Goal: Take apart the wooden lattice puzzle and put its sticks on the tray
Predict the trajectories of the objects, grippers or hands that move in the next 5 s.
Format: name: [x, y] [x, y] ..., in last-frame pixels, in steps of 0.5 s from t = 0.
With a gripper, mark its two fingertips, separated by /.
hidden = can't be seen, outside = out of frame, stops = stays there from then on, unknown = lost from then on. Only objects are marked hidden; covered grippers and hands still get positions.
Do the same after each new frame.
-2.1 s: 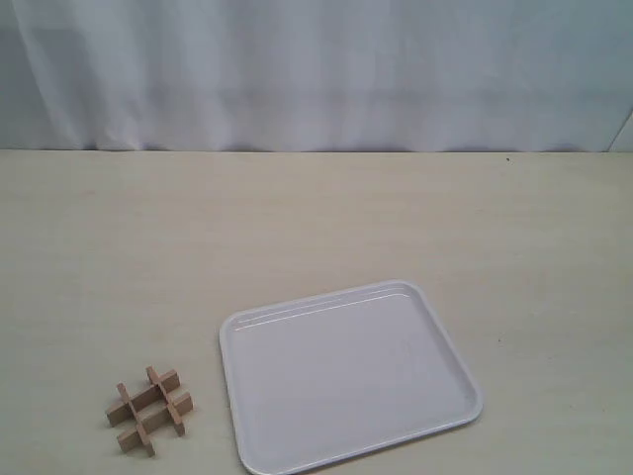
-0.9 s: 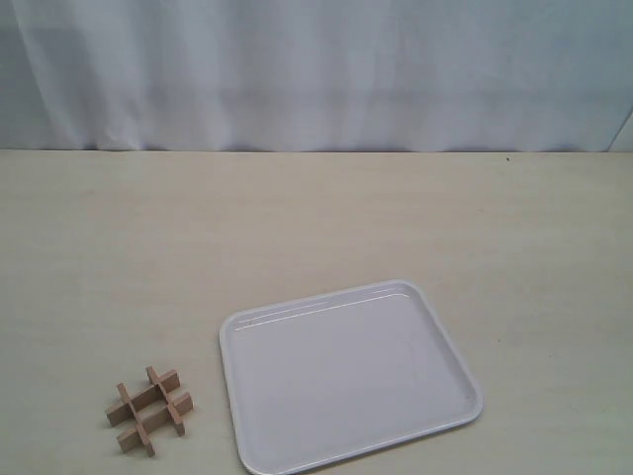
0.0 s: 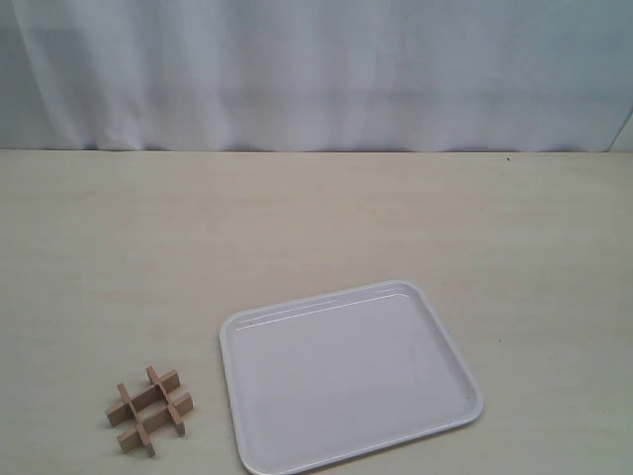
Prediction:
notched wooden stick: [165, 401] [165, 401] [165, 401] [165, 401] hidden hidden hidden [157, 408] [159, 406] [169, 395] [180, 381]
notched wooden stick: [136, 420] [136, 420] [136, 420] [136, 420] [136, 420] [136, 420] [134, 423] [130, 429] [132, 428] [143, 416] [155, 402]
notched wooden stick: [143, 398] [143, 398] [143, 398] [143, 398] [143, 398] [143, 398] [140, 402] [135, 409] [136, 407] [146, 396] [158, 383]
robot's right gripper: outside outside [491, 253]/[495, 254] [335, 327]/[339, 325] [226, 413]/[230, 409] [179, 450]/[195, 433] [169, 451]/[198, 424] [175, 436]/[181, 430] [175, 435]/[181, 430] [187, 419]/[193, 414] [193, 409]/[199, 404]

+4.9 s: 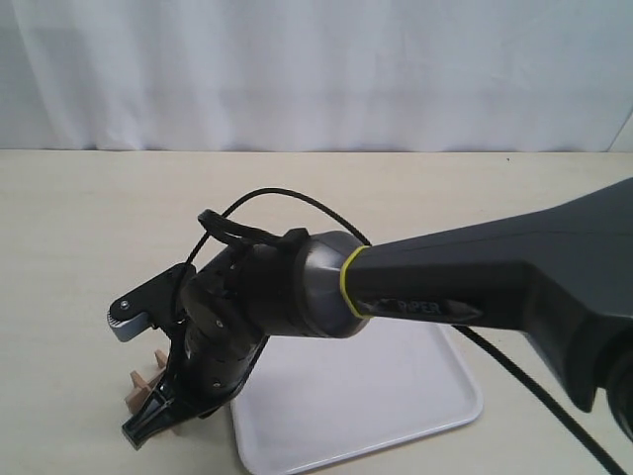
notched wooden stick: [180, 382] [181, 378] [207, 362] [251, 337] [284, 336] [278, 339] [277, 349] [276, 349] [276, 349] hidden hidden
robot's right gripper: [193, 409]/[199, 404] [189, 399]/[195, 395] [188, 385]/[194, 380] [256, 352]/[262, 348] [296, 359]/[301, 356] [288, 364]/[293, 360] [283, 379]/[301, 368] [273, 364]/[304, 345] [184, 412]/[218, 380] [157, 443]/[189, 410] [155, 455]/[186, 422]

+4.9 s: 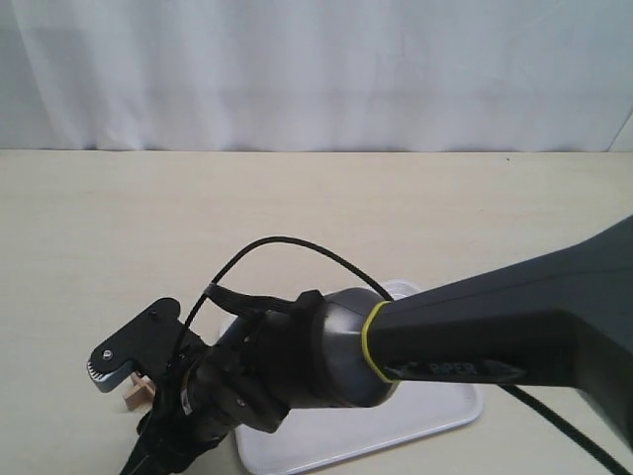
notched wooden stick: [154, 401] [153, 403] [152, 404] [143, 393] [142, 388] [150, 368] [224, 326] [417, 274] [417, 313] [416, 332] [416, 332]
notched wooden stick: [157, 381] [153, 383] [148, 385] [144, 384] stops
robot's right gripper: [153, 451]/[184, 418] [163, 445]/[174, 432] [166, 441]/[171, 436] [159, 429]/[164, 423] [157, 421]/[163, 415] [159, 405]/[165, 399] [203, 375]/[209, 370] [424, 308]/[429, 305] [413, 358]/[432, 350] [397, 364]/[451, 348] [392, 322]/[447, 308]

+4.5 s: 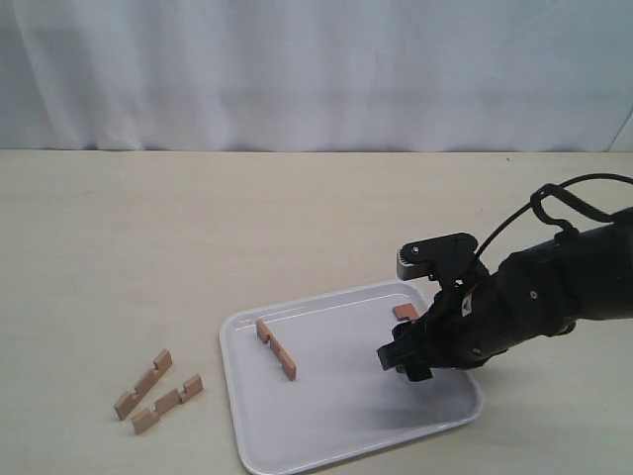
notched wooden stick: [167, 404] [167, 404] [167, 404] [167, 404] [167, 404] [167, 404] hidden [169, 409] [208, 396] [273, 374] [338, 352]
robot's right gripper: [397, 364]/[451, 348] [392, 322]/[447, 308] [354, 317]/[409, 297] [210, 353]/[271, 312] [123, 423]/[188, 373] [129, 427]/[190, 378] [140, 436]/[181, 369] [176, 454]/[185, 389] [193, 432]/[194, 424] [201, 384]/[203, 377] [346, 349]/[356, 339]

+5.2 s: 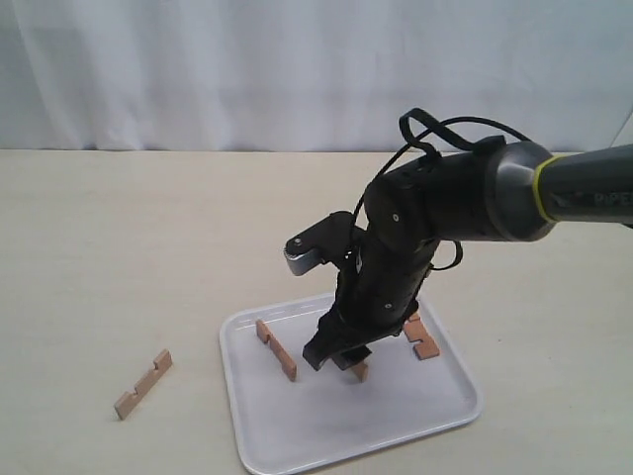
notched wooden stick: [143, 384] [143, 384] [143, 384] [143, 384] [144, 387] [149, 394] [153, 398] [153, 397] [154, 393] [175, 368] [257, 305]
robot's right gripper: [338, 364]/[371, 335] [298, 340]/[346, 313] [206, 347]/[259, 316] [111, 372]/[176, 341] [121, 386]/[183, 354] [152, 394]/[171, 384] [156, 392]/[160, 390] [123, 436]/[171, 394] [132, 433]/[163, 408] [145, 410]/[173, 383] [238, 353]/[263, 327]

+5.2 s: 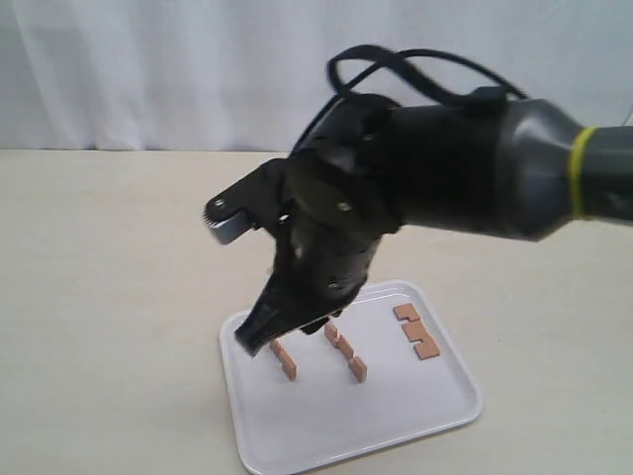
notched wooden stick: [290, 280] [371, 292] [386, 318] [386, 341] stops
robot's right gripper: [295, 322]/[320, 300] [385, 317]/[411, 302] [373, 343]/[406, 321] [391, 321]/[410, 311] [546, 323]/[552, 320] outside outside outside outside outside outside

